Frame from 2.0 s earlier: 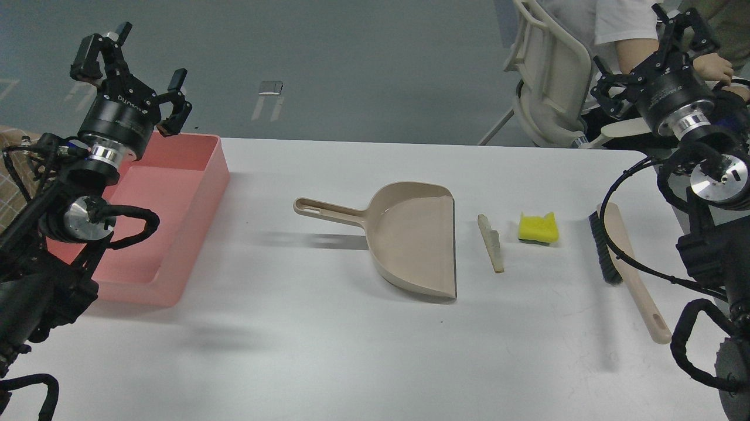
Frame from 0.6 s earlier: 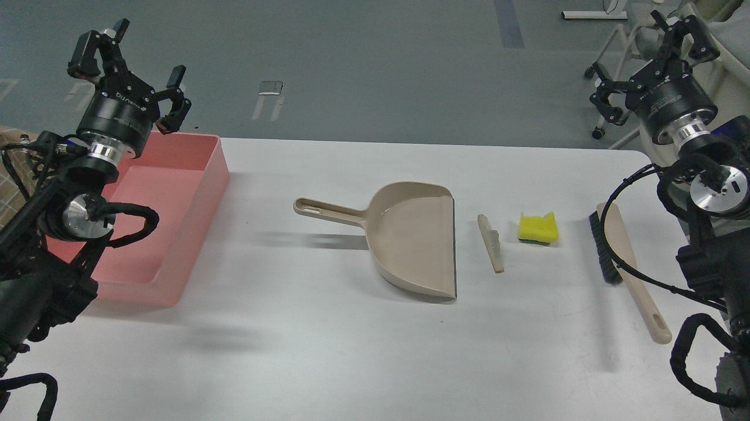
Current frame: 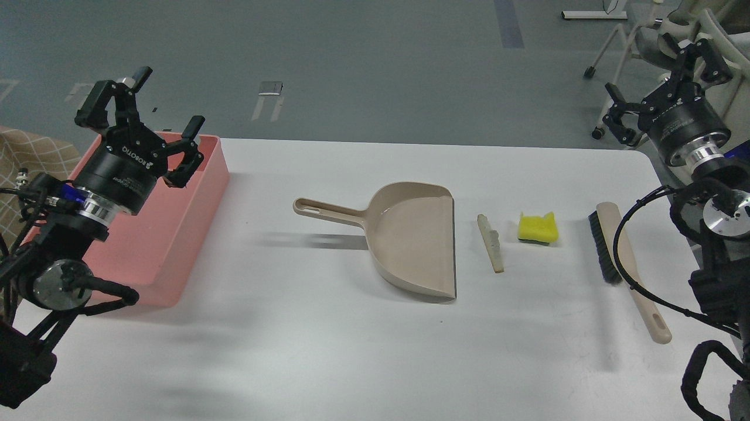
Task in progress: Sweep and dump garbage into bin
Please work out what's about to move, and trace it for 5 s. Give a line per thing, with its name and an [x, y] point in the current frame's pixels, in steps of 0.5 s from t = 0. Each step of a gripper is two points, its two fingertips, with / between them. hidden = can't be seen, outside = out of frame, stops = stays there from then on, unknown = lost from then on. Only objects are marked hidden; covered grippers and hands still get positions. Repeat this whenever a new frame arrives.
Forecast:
beige dustpan: [401, 235] [401, 235] [401, 235] [401, 235] [401, 235] [407, 208] [396, 202] [388, 198] [392, 196] [392, 198] [391, 202]
robot's left gripper: [144, 74]/[194, 118] [239, 151]/[264, 192] [305, 195]/[308, 226] [327, 198]/[328, 227] [324, 195]/[325, 211] [324, 195]/[325, 199] [300, 177]/[300, 178] stops
robot's right gripper: [671, 37]/[615, 82] [695, 42]/[637, 88] [717, 52]/[658, 97] [729, 58]/[669, 102] [730, 57]/[669, 102] [728, 61]/[667, 105] outside/[721, 117] [722, 122]/[733, 166] [655, 206]/[700, 222] [636, 229]/[681, 245] [615, 260]/[662, 277]

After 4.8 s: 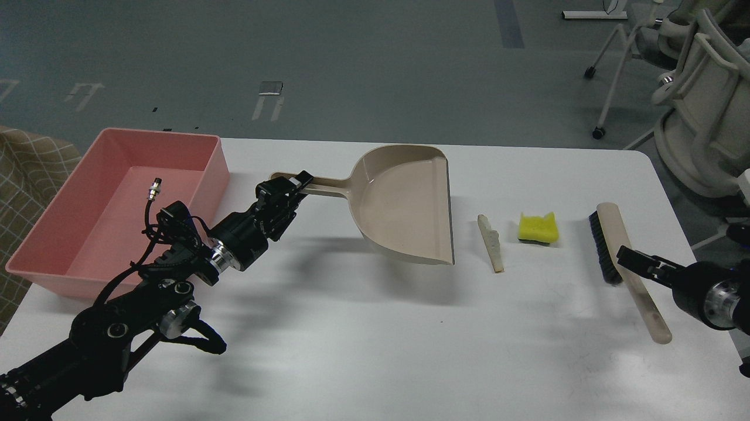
beige dustpan: [391, 201] [390, 205] [388, 206] [388, 207] [383, 216] [379, 227] [381, 233] [381, 235] [381, 235] [380, 235] [380, 227]
beige hand brush: [625, 264] [625, 264] [625, 263] [622, 263] [600, 258] [551, 252] [484, 240] [431, 220] [466, 215] [475, 236] [467, 228]
yellow sponge piece: [538, 228] [538, 228] [538, 228] [538, 228] [538, 228] [509, 228] [445, 229] [393, 231] [378, 233] [377, 233] [376, 226]
triangular bread piece: [491, 243] [491, 243] [491, 243] [491, 243] [491, 243] [478, 247] [443, 257] [425, 260] [427, 260] [422, 260] [411, 253]
robot's left gripper: [303, 178]/[303, 178] [303, 181]/[303, 181] [301, 184]/[301, 184] [301, 183]/[301, 183] [298, 189]/[298, 189] [304, 209]/[304, 209] stops
robot's right gripper: [623, 247]/[670, 265] [619, 267]/[646, 277] [615, 279]/[629, 283] [621, 279]/[621, 279] [603, 273]/[603, 273] [560, 270]/[560, 270] [485, 259]/[485, 259] [422, 237]/[422, 237] [480, 221]/[480, 221] [482, 259]/[482, 259] [416, 259]/[416, 259]

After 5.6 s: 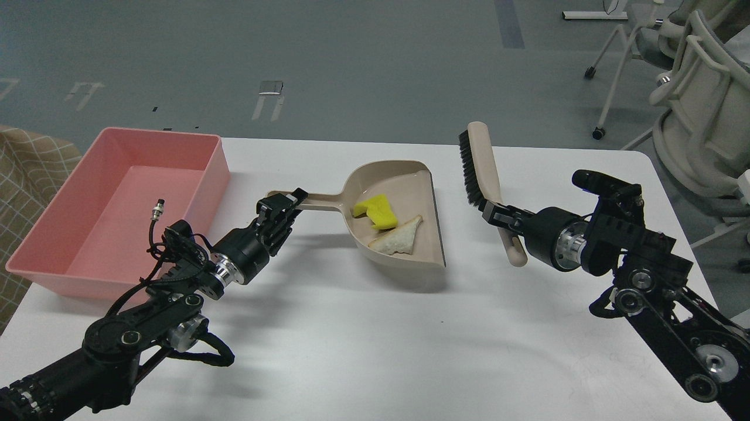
beige dustpan: [382, 210] [322, 141] [167, 108] [95, 118] [63, 130] [80, 125] [202, 67] [359, 168] [390, 215] [396, 236] [395, 238]
beige hand brush: [489, 186] [579, 217] [604, 232] [602, 232] [596, 229] [600, 224] [604, 220] [633, 247] [620, 252] [603, 256] [596, 260]
yellow sponge piece: [375, 212] [317, 146] [160, 113] [113, 135] [130, 172] [181, 191] stops
triangular bread piece: [398, 237] [345, 167] [190, 130] [134, 156] [132, 200] [153, 242] stops
robot's left gripper: [298, 195]/[298, 195] [243, 142]/[243, 142] [43, 118]/[43, 118] outside outside outside [70, 20]/[70, 20] [272, 145]/[272, 145] [324, 205]/[324, 206] [317, 208]/[315, 216] [308, 199]/[302, 229]
robot's right gripper: [485, 205]/[485, 205] [579, 232]/[580, 232] [600, 249]/[601, 250] [601, 249]/[601, 249] [589, 244]/[589, 244] [596, 238]/[596, 238] [597, 235]/[598, 235] [630, 263]/[630, 263] [637, 269]/[638, 269] [602, 271]/[602, 271] [604, 275]/[608, 277]

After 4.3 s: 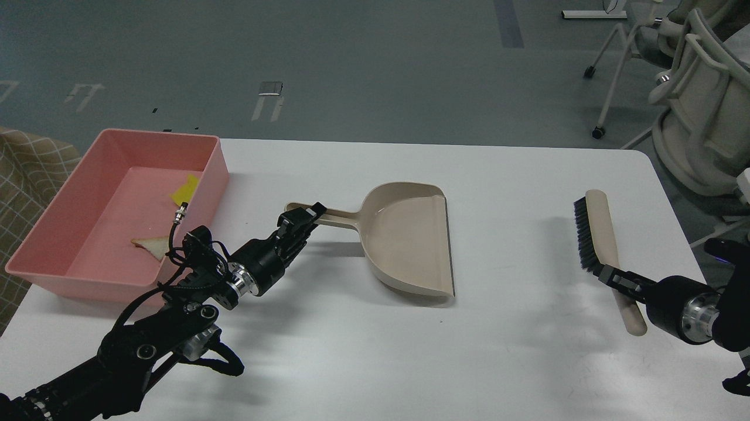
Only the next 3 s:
beige hand brush: [605, 255] [598, 259] [592, 263] stops
robot's left gripper: [316, 208]/[316, 208] [312, 200]/[306, 229] [290, 193]/[287, 225] [247, 175]/[248, 210] [211, 127]/[216, 164] [160, 33]/[189, 80] [40, 7]/[105, 52]
robot's right gripper: [603, 271]/[604, 271] [607, 275]/[608, 276] [595, 272]/[612, 280] [593, 266]/[615, 276] [638, 175]/[669, 207] [655, 93]/[647, 141] [708, 49]/[654, 103]

